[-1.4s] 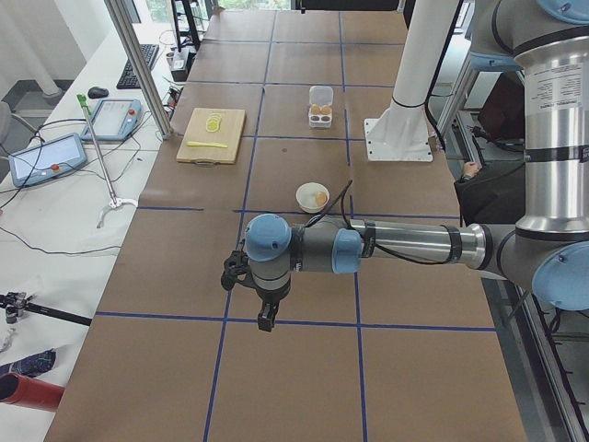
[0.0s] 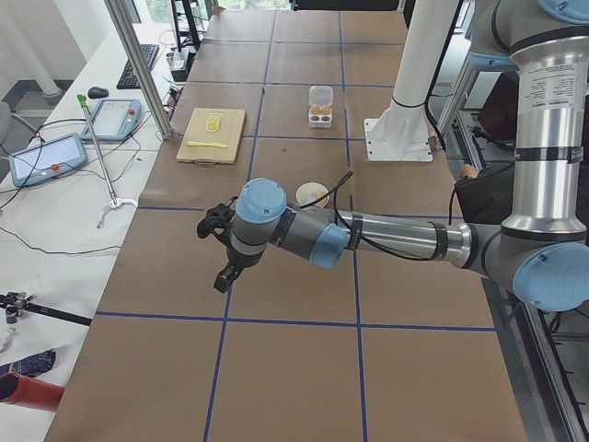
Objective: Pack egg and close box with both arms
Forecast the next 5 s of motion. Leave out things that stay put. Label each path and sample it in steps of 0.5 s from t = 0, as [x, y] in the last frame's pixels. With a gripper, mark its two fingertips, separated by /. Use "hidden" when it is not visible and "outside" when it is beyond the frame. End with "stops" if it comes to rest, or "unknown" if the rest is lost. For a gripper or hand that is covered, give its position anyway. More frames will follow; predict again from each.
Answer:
robot's left gripper: [225, 287]/[247, 261] [210, 251]/[238, 232] [238, 218]/[265, 203] [263, 199]/[288, 187] [286, 191]/[305, 181] [302, 192]/[317, 185] [307, 197]/[322, 191] [309, 198]/[323, 192] [307, 200]/[321, 193] stops

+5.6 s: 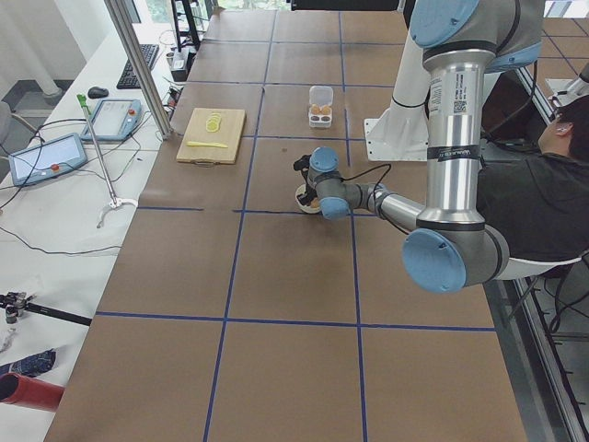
brown egg: [316, 203] [306, 176] [297, 149] hidden hidden hidden hidden [326, 117] hidden hidden hidden
robot's left gripper: [307, 204]/[318, 199] [305, 196]/[316, 192] [290, 152]/[301, 149] [280, 118]/[291, 118] [298, 113]/[309, 113] [313, 104]/[323, 104] [314, 101]/[324, 101] [311, 102]/[325, 101] [306, 99]/[321, 99] [281, 105]/[299, 104] [242, 124]/[264, 119]

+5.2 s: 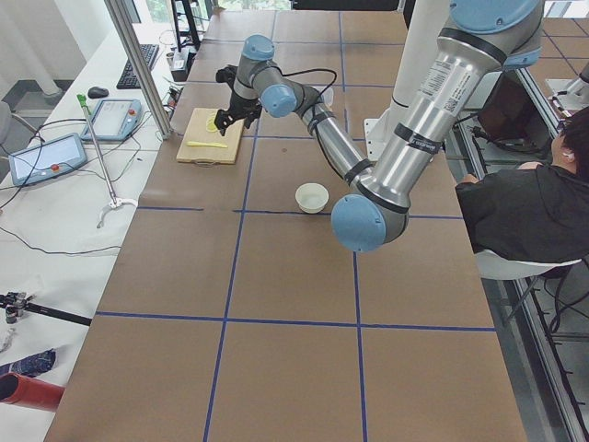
robot's left gripper: [224, 134]/[247, 128] [202, 202]/[226, 190] [221, 289]/[240, 268] [257, 332]/[271, 300] [260, 335]/[274, 302] [258, 334]/[272, 301] [256, 331]/[271, 298] stops
robot's right gripper: [295, 9]/[291, 2] [295, 10]/[292, 3] [295, 10]/[291, 3] [294, 10]/[291, 3] [293, 17]/[292, 13] [296, 32]/[295, 30] [302, 49]/[302, 48] [307, 71]/[307, 71] [311, 89]/[311, 89] [316, 97]/[316, 97] [313, 94]/[313, 94]

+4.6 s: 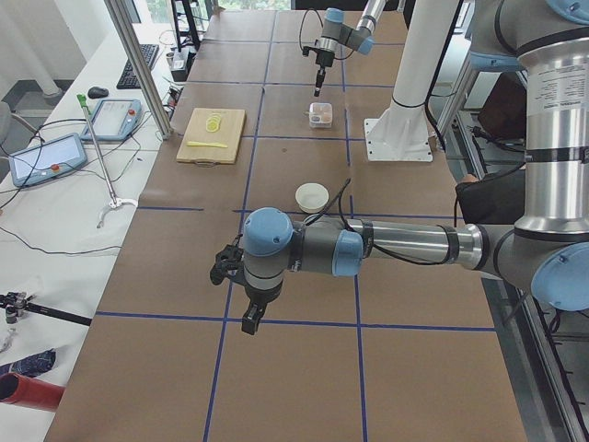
robot's left gripper: [253, 327]/[269, 295] [253, 328]/[269, 295] [253, 328]/[269, 295] [255, 327]/[270, 295] [257, 329]/[272, 297] [261, 333]/[275, 299] stops
robot's right gripper: [316, 98]/[316, 98] [309, 90]/[309, 90] [299, 68]/[299, 64] [295, 33]/[293, 25] [303, 8]/outside [311, 10]/[310, 2] stops

